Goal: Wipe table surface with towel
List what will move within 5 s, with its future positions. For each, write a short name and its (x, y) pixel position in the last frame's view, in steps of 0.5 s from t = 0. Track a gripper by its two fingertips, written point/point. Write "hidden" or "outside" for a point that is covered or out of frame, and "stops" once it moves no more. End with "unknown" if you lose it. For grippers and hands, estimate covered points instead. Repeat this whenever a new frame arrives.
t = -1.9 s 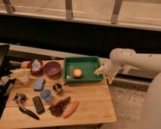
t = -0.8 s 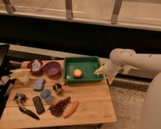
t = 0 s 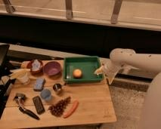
robot's right gripper: (97, 73)/(111, 83) (97, 73)/(112, 82) (87, 66)/(103, 72) (73, 59)/(89, 64) (72, 58)/(88, 62) (61, 51)/(77, 54) (51, 47)/(67, 50) (50, 48)/(65, 51) (40, 54)/(55, 56) (36, 57)/(51, 59) (32, 58)/(48, 59)

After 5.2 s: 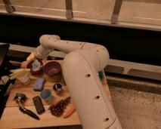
light blue towel: (36, 66) (36, 66) (36, 66) (36, 66) (36, 66) (36, 67) (35, 67) (33, 65) (32, 63) (36, 63) (44, 68)
robot's right gripper: (30, 60)/(45, 61) (26, 60)/(40, 61) (25, 60)/(39, 61) (24, 61)/(38, 62) (27, 63)/(41, 64) (29, 63)/(42, 65) (31, 64)/(39, 65) (35, 64)/(35, 64) (34, 59)/(35, 59) (38, 59)/(39, 59) (49, 66)/(50, 66)

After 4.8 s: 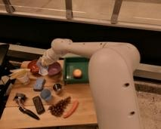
light blue towel: (43, 67) (46, 70) (49, 72) (56, 80) (62, 89) (66, 93) (70, 95) (72, 96) (81, 95) (86, 96) (90, 97)
robot's right gripper: (45, 63)/(46, 63) (50, 67)/(51, 67) (50, 68)/(51, 68) (58, 74)/(59, 75) (66, 83)/(67, 84) (72, 90)/(73, 90) (75, 91)/(76, 92) (76, 91)/(77, 92) (84, 90)/(85, 91) (85, 90)/(86, 91) (89, 93)/(90, 94)

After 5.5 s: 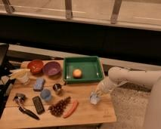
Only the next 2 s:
light blue towel: (95, 98) (92, 92) (87, 88) (82, 94) (87, 99)
robot's right gripper: (98, 94)/(99, 95) (99, 93)/(100, 93) (91, 83)/(91, 83) (84, 90)/(85, 90) (90, 98)/(91, 99)

